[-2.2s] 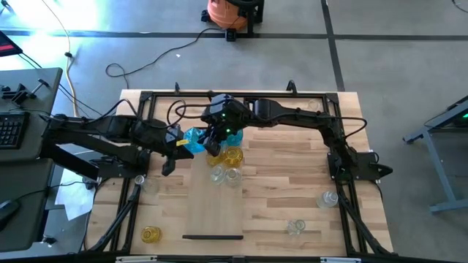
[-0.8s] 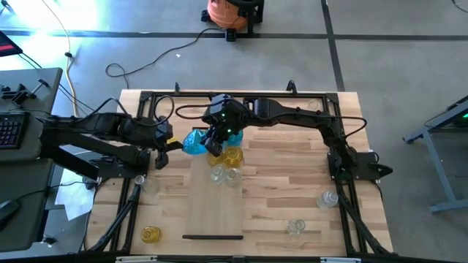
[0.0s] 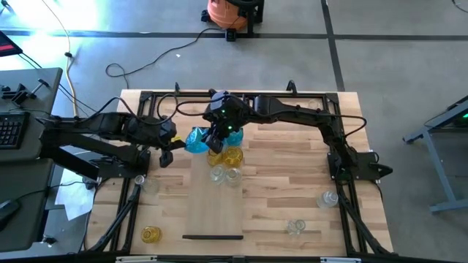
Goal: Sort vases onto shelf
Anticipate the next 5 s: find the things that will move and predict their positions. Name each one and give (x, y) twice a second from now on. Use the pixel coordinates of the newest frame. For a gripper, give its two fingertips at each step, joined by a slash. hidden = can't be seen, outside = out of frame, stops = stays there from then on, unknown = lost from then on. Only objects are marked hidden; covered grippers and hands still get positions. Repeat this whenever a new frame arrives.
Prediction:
blue faceted glass vase: (197, 140) (197, 140) (196, 140) (195, 141) (195, 143) (198, 145) (197, 148) stops
robot's left gripper: (186, 145)/(186, 145) (186, 145)/(186, 145) (186, 146)/(186, 146) (184, 148)/(184, 148) (186, 150)/(186, 150) (189, 152)/(189, 152) (188, 152)/(188, 152) (184, 159)/(184, 160) (181, 162)/(178, 169) (188, 157)/(185, 166) (195, 160)/(194, 168)
robot's right gripper: (201, 140)/(202, 139) (201, 140)/(202, 139) (200, 141)/(200, 140) (195, 146)/(196, 143) (195, 147)/(196, 144) (188, 146)/(189, 144) (188, 146)/(189, 143) (189, 149)/(190, 147) (194, 159)/(195, 156) (200, 164)/(202, 161) (208, 140)/(210, 136)

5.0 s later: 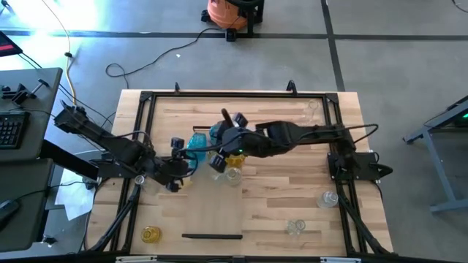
robot's left gripper: (195, 160)/(194, 168) (197, 157)/(196, 165) (195, 155)/(194, 163) (181, 156)/(180, 164) (181, 153)/(180, 161) (184, 153)/(184, 161) (185, 151)/(185, 159) (187, 147)/(189, 154) (188, 151)/(188, 153) (186, 150)/(186, 151) (181, 151)/(181, 152)

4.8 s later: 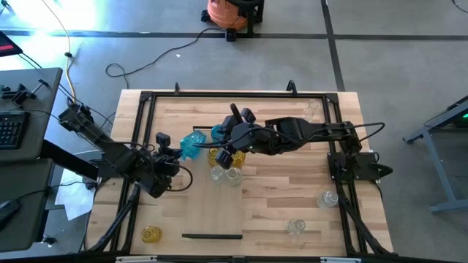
blue faceted glass vase: (192, 145) (186, 146) (184, 155) (188, 149) (192, 143) (195, 139) (196, 136) (196, 134) (196, 135) stops
robot's left gripper: (183, 150)/(183, 151) (175, 150)/(175, 151) (175, 151)/(175, 153) (180, 142)/(180, 143) (186, 136)/(186, 136) (187, 131)/(188, 132) (188, 131)/(189, 131) (189, 127)/(190, 128) stops
robot's right gripper: (214, 136)/(216, 132) (213, 138)/(216, 134) (211, 145)/(213, 141) (211, 151)/(213, 147) (220, 149)/(222, 145) stops

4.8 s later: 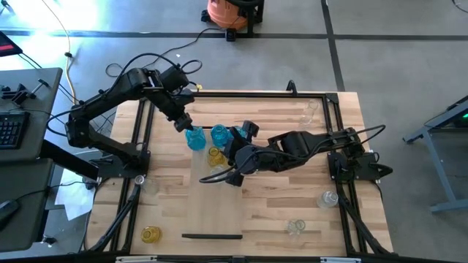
robot's left gripper: (190, 126)/(192, 129) (193, 123)/(195, 125) (189, 108)/(191, 111) (157, 109)/(158, 109) (149, 110)/(149, 110) (152, 110)/(152, 110) (154, 125)/(154, 125) (152, 133)/(152, 133) stops
robot's right gripper: (221, 151)/(222, 147) (221, 151)/(223, 147) (228, 141)/(230, 137) (258, 114)/(258, 114) (281, 102)/(281, 102) (289, 100)/(289, 100) (280, 126)/(280, 126) (280, 132)/(280, 132) (277, 141)/(277, 141) (286, 149)/(286, 149) (281, 146)/(281, 146)

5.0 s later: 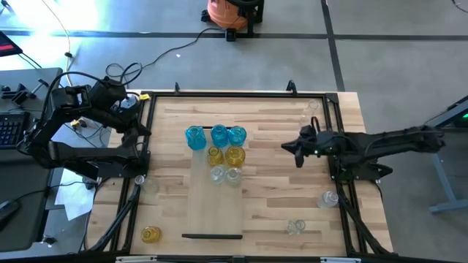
robot's left gripper: (151, 134)/(151, 134) (151, 132)/(151, 132) (151, 132)/(151, 132) (151, 132)/(151, 132) (151, 132)/(151, 132) (151, 132)/(151, 132) (150, 142)/(150, 142) (171, 146)/(171, 146) (181, 147)/(181, 147) (186, 143)/(186, 143) (188, 137)/(188, 137)
robot's right gripper: (281, 146)/(281, 146) (268, 141)/(268, 141) (255, 142)/(255, 142) (246, 144)/(246, 144) (245, 140)/(245, 140) (245, 139)/(245, 139) (245, 135)/(245, 135) (259, 115)/(259, 115) (264, 107)/(264, 107) stops

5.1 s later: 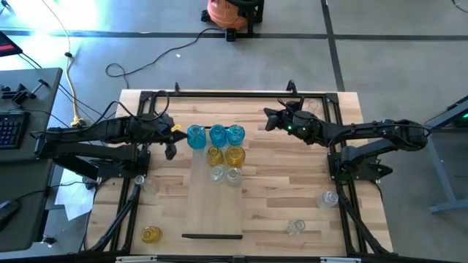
robot's left gripper: (188, 136)/(188, 136) (188, 132)/(188, 132) (180, 145)/(180, 145) (185, 153)/(185, 153) (194, 147)/(194, 147) (196, 148)/(196, 148) (192, 151)/(192, 151) (171, 146)/(171, 146) (169, 140)/(169, 140) (166, 145)/(166, 145) (156, 144)/(156, 144)
robot's right gripper: (264, 109)/(264, 109) (263, 109)/(263, 109) (259, 114)/(259, 114) (259, 114)/(259, 114) (259, 114)/(259, 114) (258, 115)/(258, 115) (257, 116)/(257, 116) (270, 96)/(270, 96) (301, 98)/(301, 98) (297, 106)/(302, 103) (299, 110)/(308, 104)

